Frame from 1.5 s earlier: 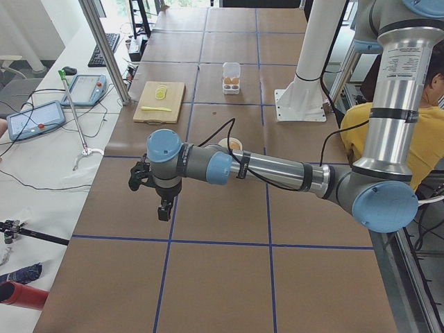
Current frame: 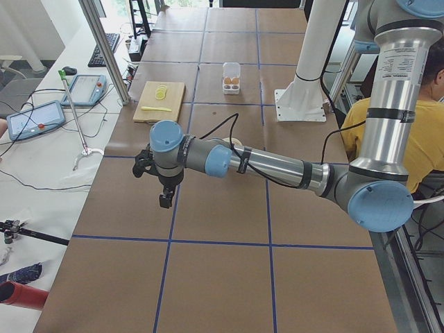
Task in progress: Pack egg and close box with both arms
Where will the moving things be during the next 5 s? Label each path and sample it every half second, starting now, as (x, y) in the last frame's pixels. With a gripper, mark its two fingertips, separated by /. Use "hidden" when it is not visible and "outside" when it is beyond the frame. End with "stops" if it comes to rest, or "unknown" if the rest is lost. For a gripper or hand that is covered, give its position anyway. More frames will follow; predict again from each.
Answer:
robot's left gripper: (168, 203)/(177, 181) (167, 203)/(177, 181) (182, 173)/(191, 155) (197, 146)/(203, 130) (213, 148)/(218, 133) (221, 149)/(226, 135) (226, 150)/(230, 138) (228, 151)/(232, 140) (228, 152)/(232, 141) stops

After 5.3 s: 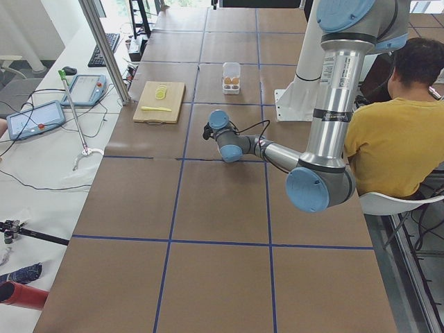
robot's left gripper: (230, 152)/(233, 144) (228, 145)/(231, 137) (221, 137)/(223, 129) (221, 109)/(222, 102) (225, 90)/(226, 83) (227, 82)/(229, 75) (227, 81)/(229, 75) (227, 83)/(229, 76) (227, 84)/(229, 76) (226, 86)/(230, 73) (221, 90)/(225, 77)

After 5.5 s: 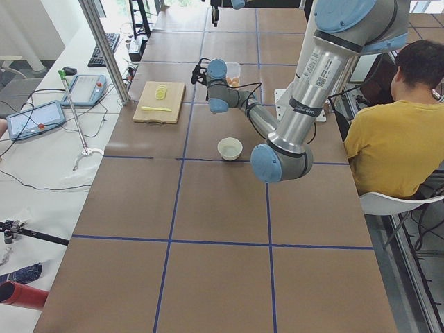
robot's left gripper: (208, 98)/(213, 85) (197, 112)/(203, 98) (193, 118)/(200, 104) (192, 121)/(200, 107) (186, 142)/(196, 129) (167, 178)/(182, 165) (148, 205)/(168, 190) (145, 209)/(165, 191) (159, 216)/(172, 193) (175, 222)/(184, 199) (174, 223)/(183, 199)
robot's right gripper: (215, 30)/(213, 27) (216, 59)/(216, 55) (224, 76)/(225, 72) (226, 74)/(228, 69) (222, 68)/(224, 62) (216, 50)/(216, 42) (211, 21)/(209, 14) (213, 2)/outside stops

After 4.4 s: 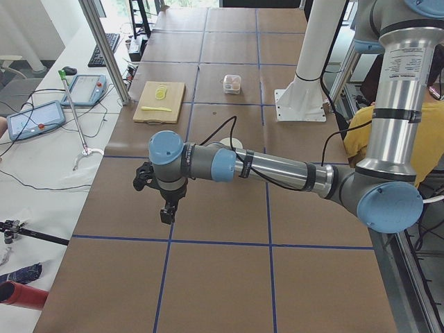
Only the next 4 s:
robot's left gripper: (173, 222)/(183, 198) (175, 223)/(184, 200) (168, 221)/(178, 198) (166, 220)/(177, 198) (165, 219)/(176, 196) (163, 217)/(175, 194) (163, 215)/(174, 193) (161, 213)/(173, 191) (158, 210)/(170, 188)

